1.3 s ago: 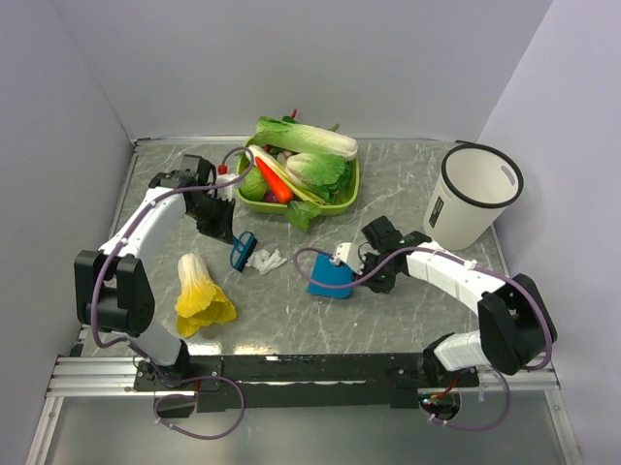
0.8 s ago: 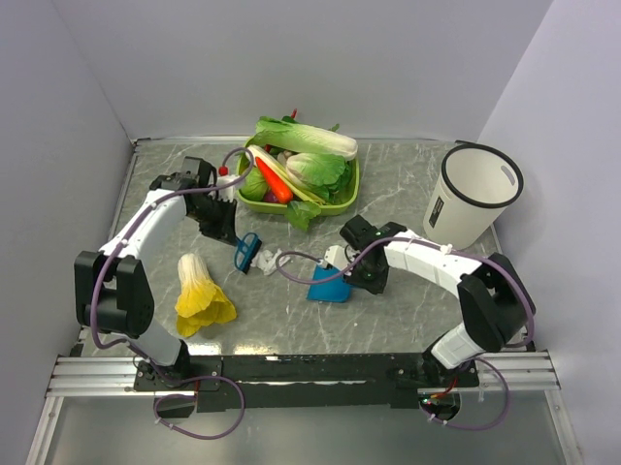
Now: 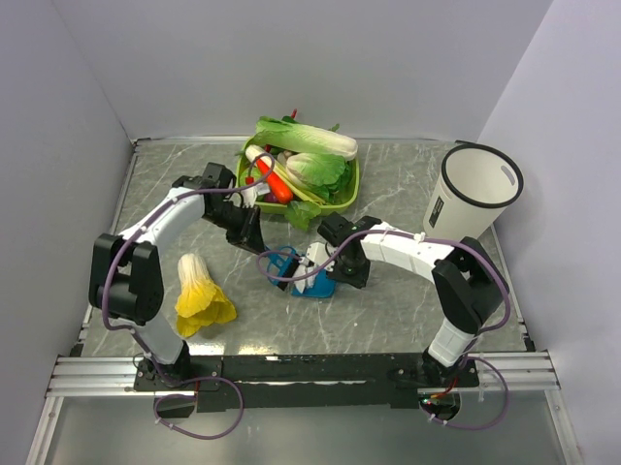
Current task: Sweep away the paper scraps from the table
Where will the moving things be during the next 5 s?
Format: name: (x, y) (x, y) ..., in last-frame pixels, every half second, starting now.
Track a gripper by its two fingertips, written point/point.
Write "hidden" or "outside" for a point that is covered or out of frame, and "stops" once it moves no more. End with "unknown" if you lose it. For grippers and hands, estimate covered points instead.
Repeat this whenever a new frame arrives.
blue hand brush: (279, 265) (271, 263) (274, 265) (292, 266) (278, 258) (262, 253) (264, 259) (272, 259) (278, 259) (281, 260) (284, 261)
blue dustpan: (318, 281) (318, 281) (319, 281) (319, 282) (320, 281) (323, 273) (342, 225) (386, 157) (445, 112) (483, 118) (496, 145)
crumpled white paper scrap: (305, 276) (302, 273) (306, 275) (316, 280) (318, 281) (322, 276) (342, 233) (385, 166) (444, 123) (479, 131) (491, 159)
robot's left gripper: (265, 254)/(266, 254) (254, 252)/(255, 252) (259, 255)/(260, 255) (284, 255)/(285, 255) (266, 244)/(267, 244) (249, 249)/(250, 249) (252, 252)/(253, 253) (262, 249)/(263, 249) (266, 249)/(267, 249) (269, 249)/(270, 250) (272, 250)/(273, 250)
robot's right gripper: (358, 287)/(359, 281) (358, 287)/(359, 282) (359, 289)/(360, 283) (359, 289)/(360, 284) (359, 289)/(360, 284) (363, 285)/(364, 279) (382, 263)/(384, 257) (412, 201)/(417, 195) (471, 152)/(477, 149) (519, 169)/(526, 165) (542, 181)/(548, 176)

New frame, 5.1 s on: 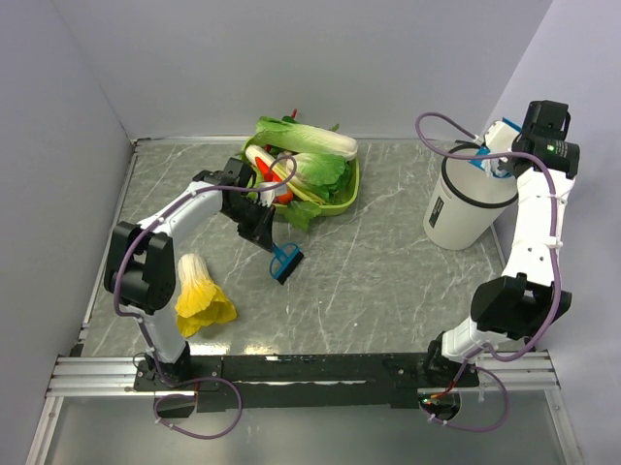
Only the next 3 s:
blue hand brush: (284, 261) (285, 261) (285, 261) (286, 260) (287, 260) (283, 270) (279, 279)
blue dustpan: (498, 148) (505, 151) (506, 154) (453, 174) (369, 220) (355, 273) (354, 283)
robot's left gripper: (272, 250)/(273, 250) (274, 249)/(274, 250) (274, 249)/(274, 250) (274, 249)/(275, 249) (274, 250)/(275, 250) (269, 263)/(270, 263) (245, 261)/(268, 268)
robot's right gripper: (546, 181)/(551, 174) (557, 177)/(561, 170) (559, 176)/(563, 170) (556, 169)/(561, 162) (410, 244)/(411, 237) (396, 292)/(396, 286) (384, 302)/(390, 280)

